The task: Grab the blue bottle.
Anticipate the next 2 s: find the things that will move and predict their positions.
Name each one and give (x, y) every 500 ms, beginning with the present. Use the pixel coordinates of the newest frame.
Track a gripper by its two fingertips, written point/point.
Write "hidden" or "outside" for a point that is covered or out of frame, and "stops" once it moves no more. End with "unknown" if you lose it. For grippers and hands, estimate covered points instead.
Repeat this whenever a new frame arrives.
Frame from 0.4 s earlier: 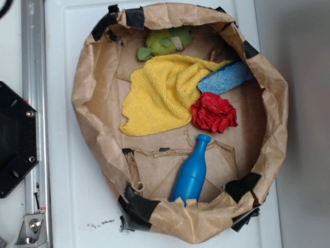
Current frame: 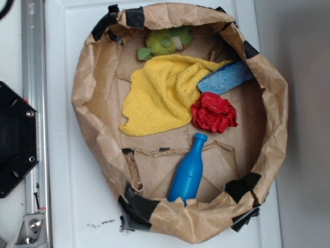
robot's right gripper: outside (91, 85)/(120, 150) (144, 104)/(190, 136) (180, 151)/(218, 180) (174, 171)/(202, 198)

